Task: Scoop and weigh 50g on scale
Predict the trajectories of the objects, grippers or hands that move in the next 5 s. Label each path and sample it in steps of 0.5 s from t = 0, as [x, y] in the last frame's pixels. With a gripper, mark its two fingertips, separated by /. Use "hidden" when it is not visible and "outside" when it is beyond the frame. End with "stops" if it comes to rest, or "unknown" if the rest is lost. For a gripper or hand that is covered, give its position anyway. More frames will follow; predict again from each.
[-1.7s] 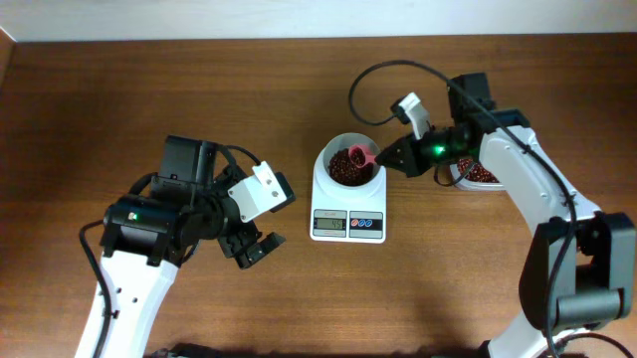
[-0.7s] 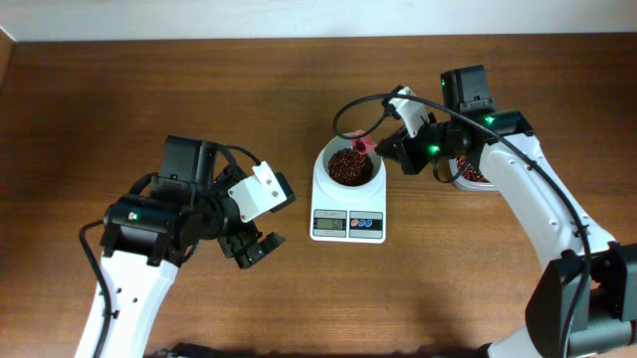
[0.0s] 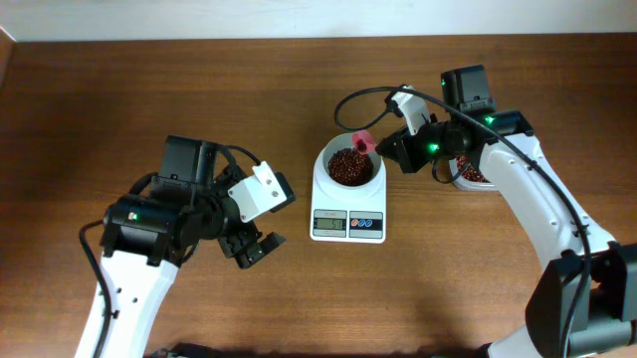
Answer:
pink measuring scoop: [375, 145] [376, 150] [371, 159] [370, 163] [374, 153] [373, 152] [376, 151] [381, 148] [386, 144] [448, 145] [502, 150]
robot's right gripper: [380, 148]/[380, 148] [388, 149]/[388, 149] [377, 157]/[377, 157] [364, 171]/[364, 171] [382, 152]/[382, 152] [381, 154]/[381, 154] [386, 154]/[386, 154] [386, 152]/[386, 152] [384, 151]/[384, 151] [448, 145]/[448, 145] [520, 161]/[520, 161]

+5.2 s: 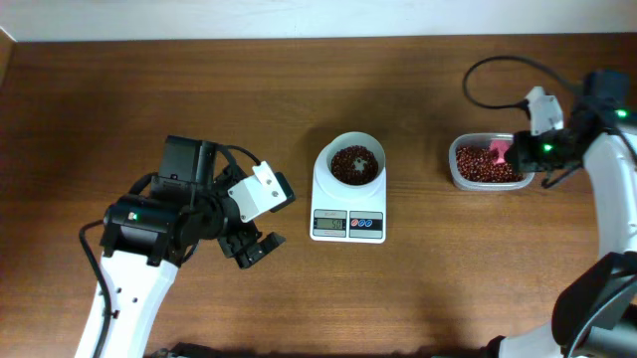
pink measuring scoop: [511, 152] hidden [595, 279] [566, 279] [517, 276] [513, 257] [508, 260] [483, 255] [476, 257] stops
robot's right gripper: [510, 156]/[510, 156] [520, 157]/[521, 157] [597, 257]/[597, 258] [542, 302]/[542, 302] [515, 271]/[515, 272] [505, 258]/[505, 259] [493, 252]/[494, 255] [486, 254]/[488, 263] [480, 239]/[490, 285] [486, 224]/[492, 268] [490, 213]/[493, 254]

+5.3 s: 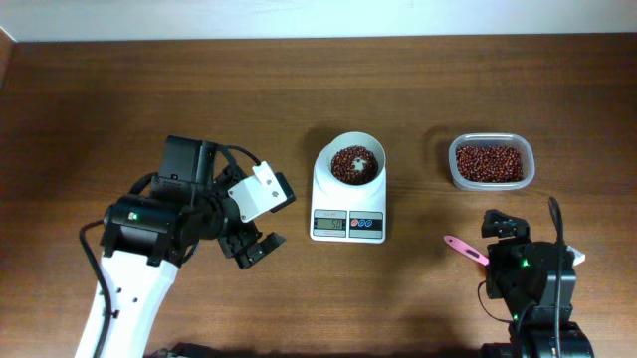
robot's right gripper: [490, 213]/[493, 254] [483, 216]/[488, 259] [482, 225]/[488, 268] [491, 204]/[509, 229] [500, 209]/[519, 230] [484, 210]/[507, 227] [466, 210]/[502, 214] [457, 216]/[503, 214] [452, 218]/[500, 212] [455, 217]/[505, 213] [459, 217]/[513, 212]

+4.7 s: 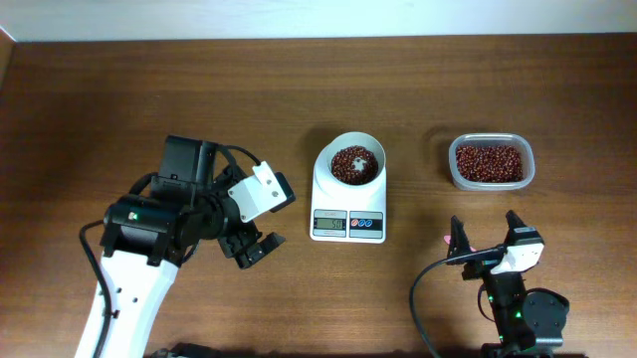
robot's left gripper: [257, 192]/[283, 241] [257, 192]/[283, 241] [257, 192]/[283, 241] [257, 192]/[283, 241] [254, 200]/[280, 249] [256, 213]/[281, 260] [252, 249]/[276, 295] [237, 270]/[265, 330] [226, 304]/outside [236, 296]/outside [223, 315]/outside

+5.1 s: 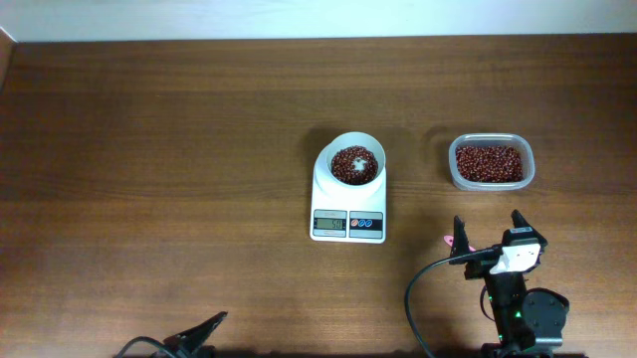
robot's left gripper: [225, 313]/outside [229, 263]/[271, 310] [193, 220]/[250, 241] [198, 212]/[250, 227] [182, 217]/[235, 220] stops

